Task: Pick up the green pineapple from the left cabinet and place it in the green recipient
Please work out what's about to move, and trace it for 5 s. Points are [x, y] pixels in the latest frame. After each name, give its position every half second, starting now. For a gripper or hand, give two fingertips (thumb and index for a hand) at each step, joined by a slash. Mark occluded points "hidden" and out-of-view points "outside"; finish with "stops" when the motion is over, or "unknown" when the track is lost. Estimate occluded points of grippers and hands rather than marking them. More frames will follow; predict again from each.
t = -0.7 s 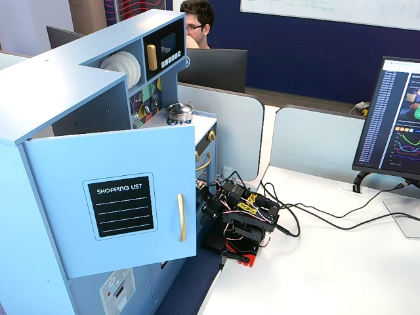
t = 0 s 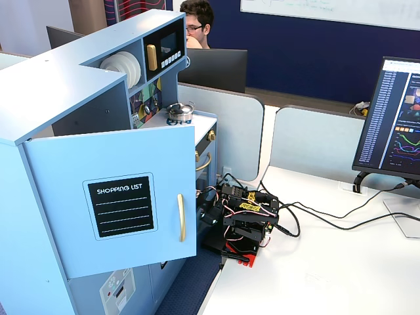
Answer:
black robot gripper: [177, 223]/[176, 218] [164, 216]/[163, 208] [150, 209]/[151, 198] [139, 205]/[141, 192] [131, 204]/[134, 189] [124, 202]/[127, 189] [121, 200]/[123, 190] [126, 197]/[129, 187] [152, 170]/[155, 161] [156, 140]/[161, 131] [138, 133]/[143, 124]

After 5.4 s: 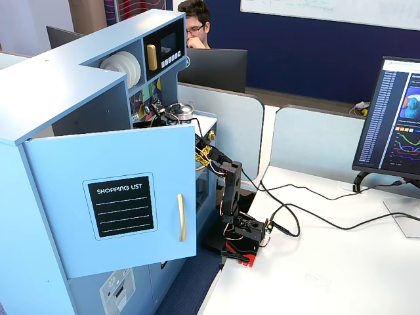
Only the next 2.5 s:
black robot gripper: [120, 138]/[125, 129] [143, 148]/[149, 136] [166, 184]/[168, 175] [176, 214]/[176, 208] [181, 220]/[180, 216] [183, 222]/[181, 217]
human hand: [188, 42]/[186, 38] [188, 43]/[186, 40] [188, 43]/[186, 40] [189, 42]/[187, 39] [198, 40]/[197, 35] [211, 36]/[213, 29]

